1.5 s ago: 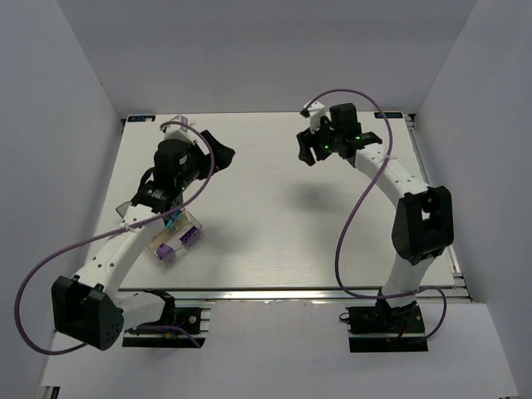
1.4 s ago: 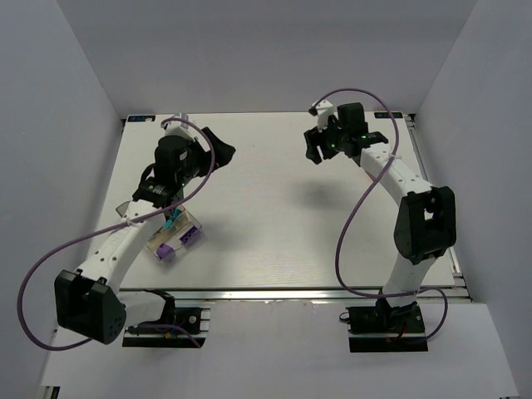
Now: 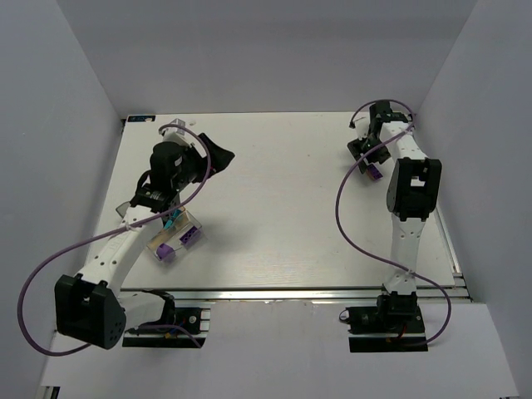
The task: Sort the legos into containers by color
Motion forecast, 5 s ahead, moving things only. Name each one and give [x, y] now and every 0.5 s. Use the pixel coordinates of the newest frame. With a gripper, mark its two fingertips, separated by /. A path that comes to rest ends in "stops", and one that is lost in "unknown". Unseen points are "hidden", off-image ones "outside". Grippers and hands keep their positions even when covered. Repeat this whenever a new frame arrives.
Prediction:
purple lego brick: [374, 172] [376, 172] [377, 171] [376, 171] [352, 170] [300, 176] [246, 194] [192, 212] [178, 229] [176, 242] [175, 244]
robot's left gripper: [212, 164]/[232, 154] [210, 166]/[229, 155] [209, 165]/[227, 154] [208, 164]/[226, 153] [204, 160]/[223, 148] [194, 132]/[213, 120] [182, 125]/[199, 113] [180, 140]/[197, 127] [178, 146]/[194, 133] [181, 147]/[198, 133] [195, 153]/[213, 141]
robot's right gripper: [363, 173]/[380, 164] [374, 176]/[389, 170] [372, 176]/[384, 170] [371, 178]/[380, 173] [365, 179]/[372, 175] [273, 192]/[275, 186] [214, 216]/[214, 209] [173, 221]/[175, 214] [173, 228]/[176, 214] [202, 212]/[209, 191] [279, 165]/[297, 148]

